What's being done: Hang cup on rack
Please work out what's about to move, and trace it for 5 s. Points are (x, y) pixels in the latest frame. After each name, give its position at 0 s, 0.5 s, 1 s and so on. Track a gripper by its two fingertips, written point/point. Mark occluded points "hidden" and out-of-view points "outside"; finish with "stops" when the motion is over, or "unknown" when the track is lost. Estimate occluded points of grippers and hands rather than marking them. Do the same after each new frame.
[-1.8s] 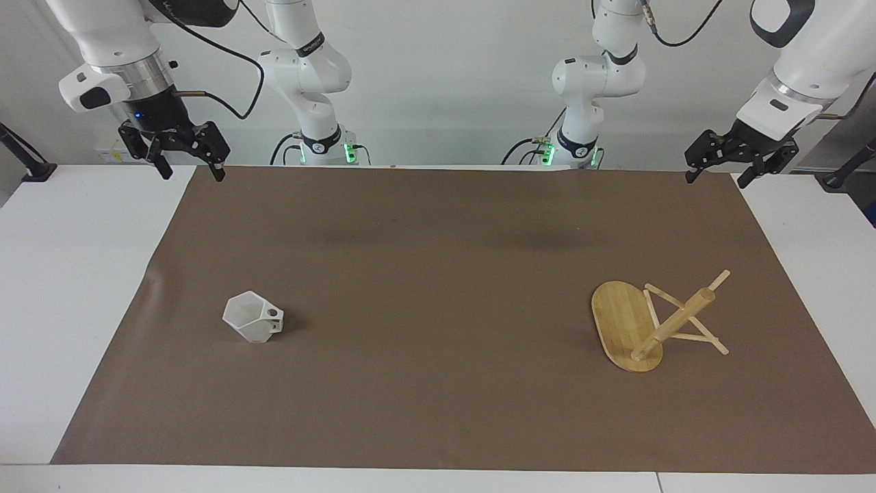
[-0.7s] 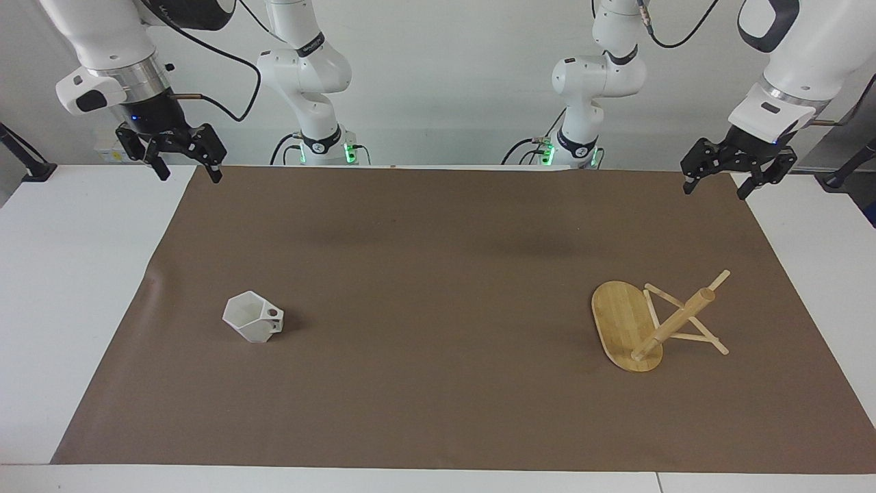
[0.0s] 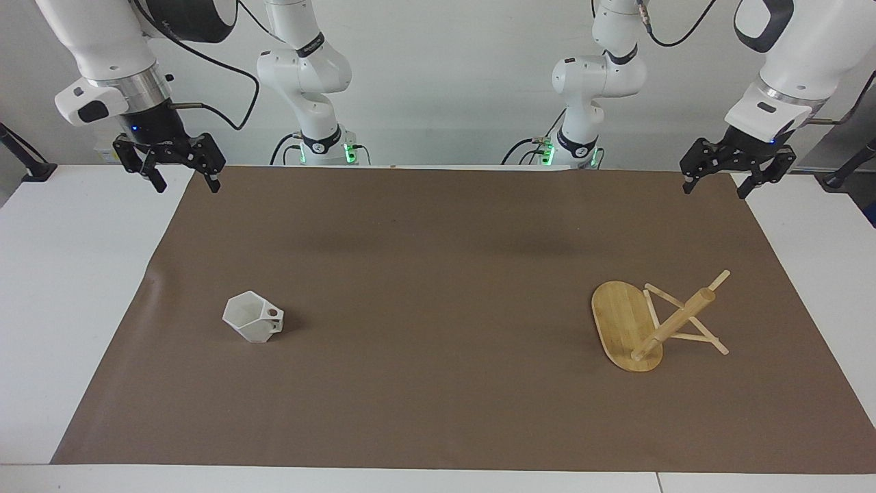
white hexagonal cup: (253, 316) (253, 316) (253, 316) (253, 316) (253, 316) (256, 316) (283, 297) (333, 279) (398, 251) (454, 224) (494, 209)
robot's right gripper: (171, 223)/(219, 224) (188, 284)/(234, 284) (196, 305)/(239, 304) (203, 319)/(241, 320) (209, 319)/(240, 320) (230, 320)/(233, 320) (250, 308)/(252, 308) (315, 286)/(317, 285) (378, 264)/(380, 263) (430, 240)/(432, 239) (476, 227)/(477, 225)

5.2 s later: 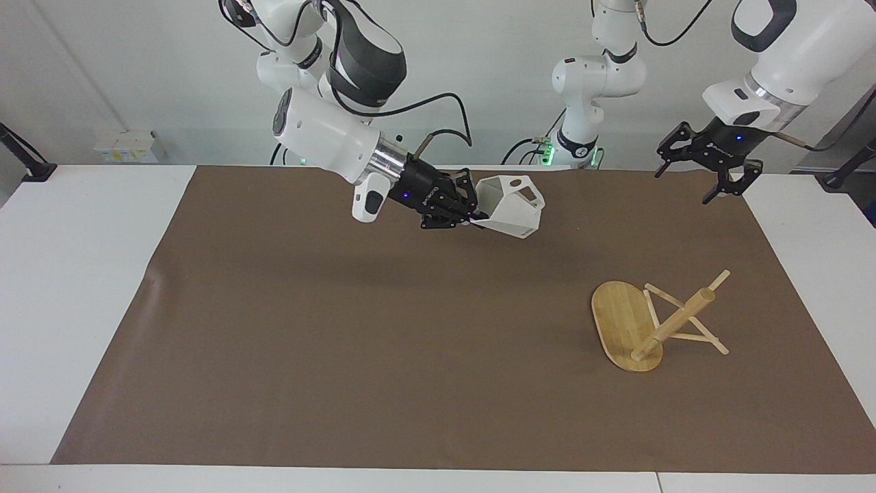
white hexagonal cup: (508, 205) (520, 203) (528, 203) (530, 203) (530, 203) (530, 203) (530, 203) (530, 203) (531, 203) (535, 204) (543, 216)
robot's left gripper: (664, 175)/(710, 197) (637, 173)/(671, 208) (619, 185)/(650, 221) (610, 193)/(640, 231) (568, 203)/(592, 241) (537, 204)/(559, 242) (528, 200)/(549, 237) (526, 204)/(541, 233) (527, 204)/(542, 233) (532, 206)/(548, 235) (545, 226)/(565, 254)
robot's right gripper: (484, 224)/(486, 222) (498, 221)/(500, 219) (504, 219)/(506, 218) (505, 219)/(507, 217) (505, 220)/(507, 218) (505, 220)/(507, 218) (505, 220)/(507, 218) (505, 220)/(507, 218) (505, 220)/(508, 217) (490, 228)/(518, 204) (475, 236)/(508, 208)

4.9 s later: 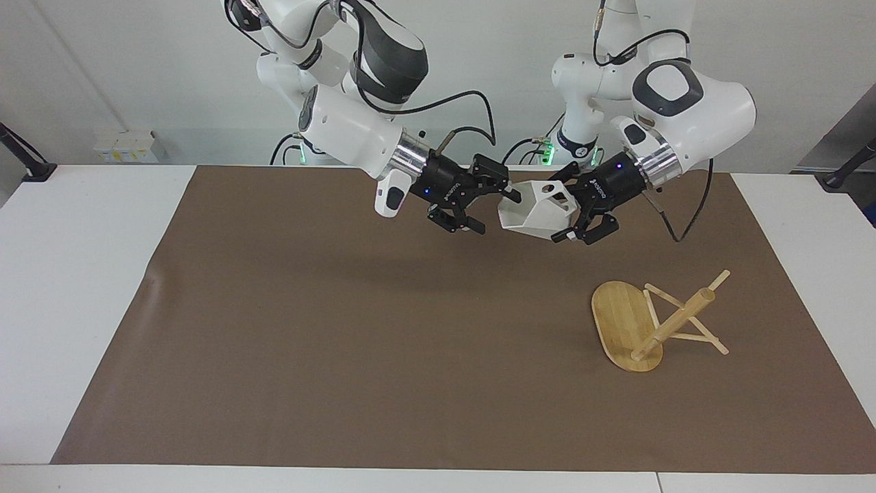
white hexagonal cup: (538, 210) (566, 245) (574, 267) (584, 277) (600, 286) (618, 291) (643, 300) (648, 306) (652, 307) (653, 323) (653, 319)
robot's left gripper: (541, 220)/(560, 249) (567, 249)/(595, 274) (567, 262)/(597, 283) (580, 270)/(612, 289) (591, 275)/(624, 292) (602, 282)/(635, 297) (624, 288)/(658, 300) (623, 293)/(655, 305) (624, 295)/(654, 305) (624, 291)/(663, 303) (636, 291)/(675, 303)
robot's right gripper: (481, 232)/(514, 203) (413, 274)/(451, 252) (315, 302)/(360, 291) (216, 296)/(264, 296) (196, 257)/(245, 260) (175, 219)/(223, 224) (177, 185)/(224, 190) (187, 178)/(235, 182) (182, 175)/(231, 180) (181, 175)/(230, 180) (185, 183)/(233, 187)

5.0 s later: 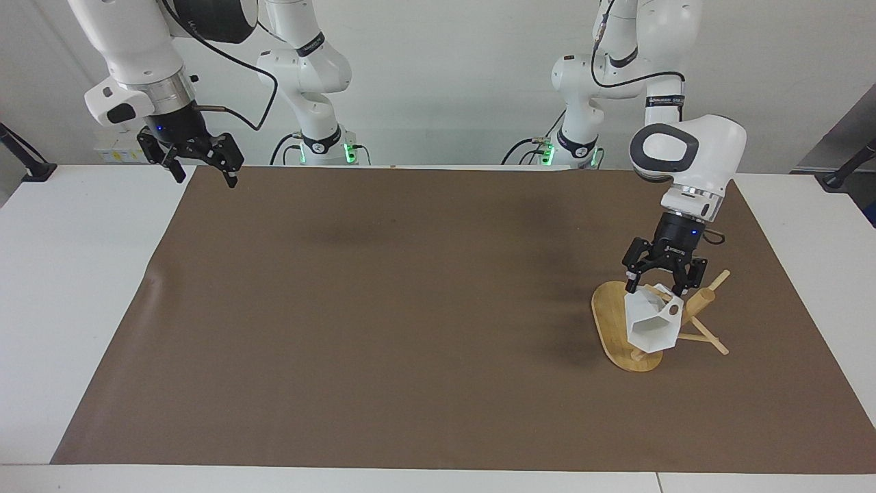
robot's left gripper: (635, 292)/(674, 303) (660, 269)/(700, 286) (685, 234)/(728, 249) (666, 211)/(715, 219) (653, 182)/(705, 189) (653, 181)/(704, 188) (671, 186)/(724, 192) (670, 191)/(723, 197) (662, 184)/(714, 191) (662, 182)/(714, 189) (664, 174)/(715, 180)

